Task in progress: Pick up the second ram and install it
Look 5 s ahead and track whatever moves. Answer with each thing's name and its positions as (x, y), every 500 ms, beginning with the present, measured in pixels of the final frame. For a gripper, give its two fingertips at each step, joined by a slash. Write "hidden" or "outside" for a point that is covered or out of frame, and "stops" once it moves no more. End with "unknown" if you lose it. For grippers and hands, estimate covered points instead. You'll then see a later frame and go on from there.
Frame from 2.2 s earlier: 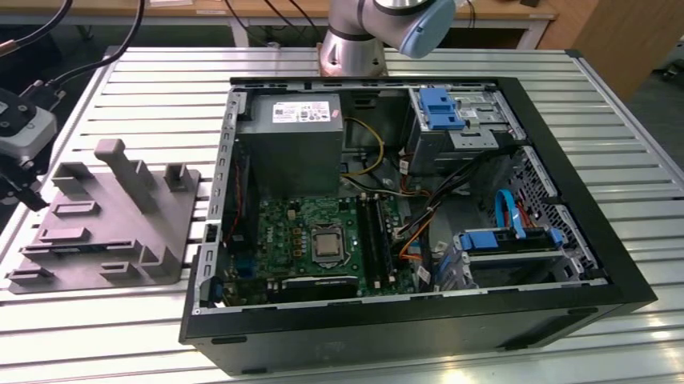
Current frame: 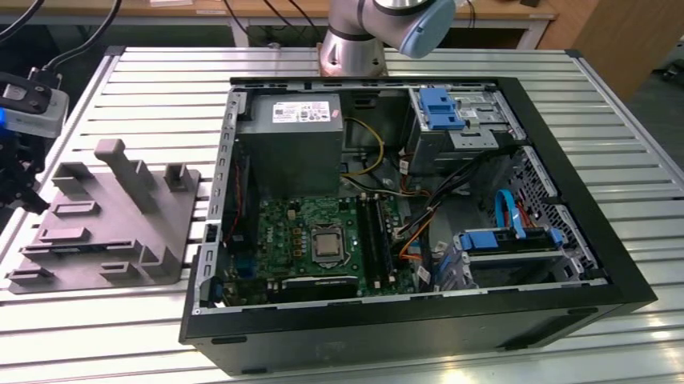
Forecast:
gripper: (44, 215)/(44, 215) (46, 216)/(46, 216) (54, 217)/(54, 217) (56, 218)/(56, 218) (58, 218)/(57, 219) (59, 219)/(59, 220) (60, 218)/(60, 218) (60, 218)/(60, 218) (62, 220)/(62, 220) stops

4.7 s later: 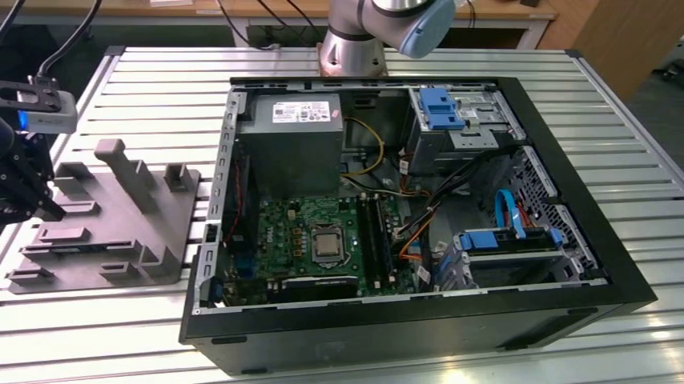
gripper: (61, 223)/(61, 223) (62, 226)/(62, 226) (64, 230)/(64, 230) (66, 232)/(66, 232) (68, 234)/(68, 234) (68, 235)/(68, 235) (67, 238)/(67, 238) (68, 240)/(68, 240) stops

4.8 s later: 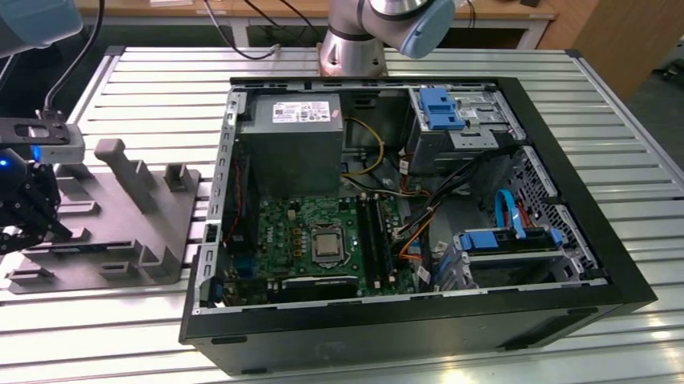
gripper: (68, 244)/(68, 244) (69, 244)/(68, 244) (71, 238)/(66, 251) (73, 233)/(64, 255) (76, 236)/(67, 258) (78, 237)/(69, 259) (79, 239)/(71, 260) (82, 240)/(73, 262) stops

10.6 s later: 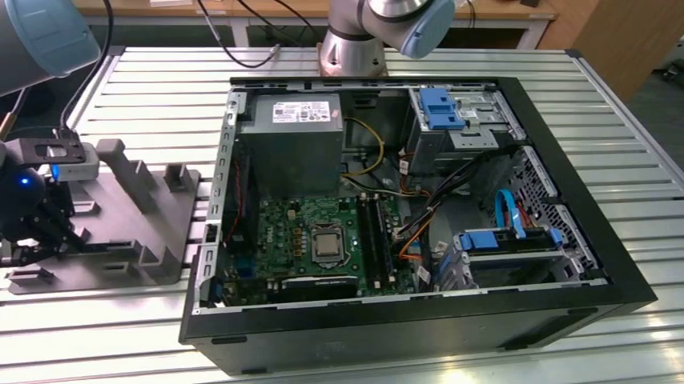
blue RAM stick: (83, 247) (82, 245) (79, 243) (76, 238) (72, 233) (66, 227) (61, 221) (54, 213) (47, 206) (40, 199) (33, 191)
gripper: (82, 252)/(81, 254) (79, 249)/(78, 252) (75, 246)/(74, 248) (70, 242)/(69, 244) (65, 238)/(64, 240) (59, 233)/(58, 235) (52, 227)/(51, 229) (44, 220)/(43, 223) (35, 213)/(34, 216) (27, 206)/(26, 209) (17, 198)/(16, 201)

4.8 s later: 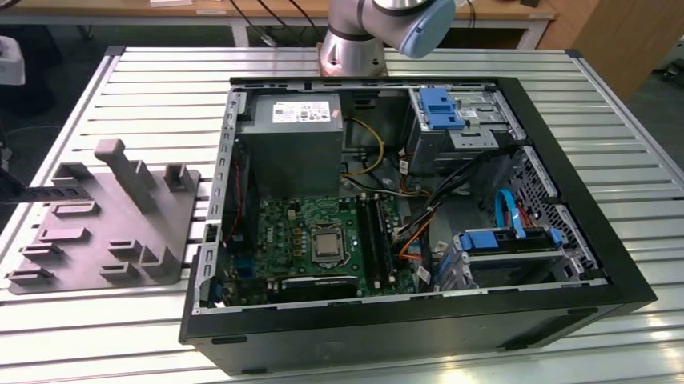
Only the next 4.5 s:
blue RAM stick: (36, 194) (29, 186) (22, 177) (14, 169) (9, 162) (6, 158) (5, 157) (5, 157) (17, 156) (29, 156)
gripper: (21, 201)/(20, 204) (11, 193)/(10, 195) (0, 184)/outside outside outside outside outside outside outside (9, 162)/(8, 165)

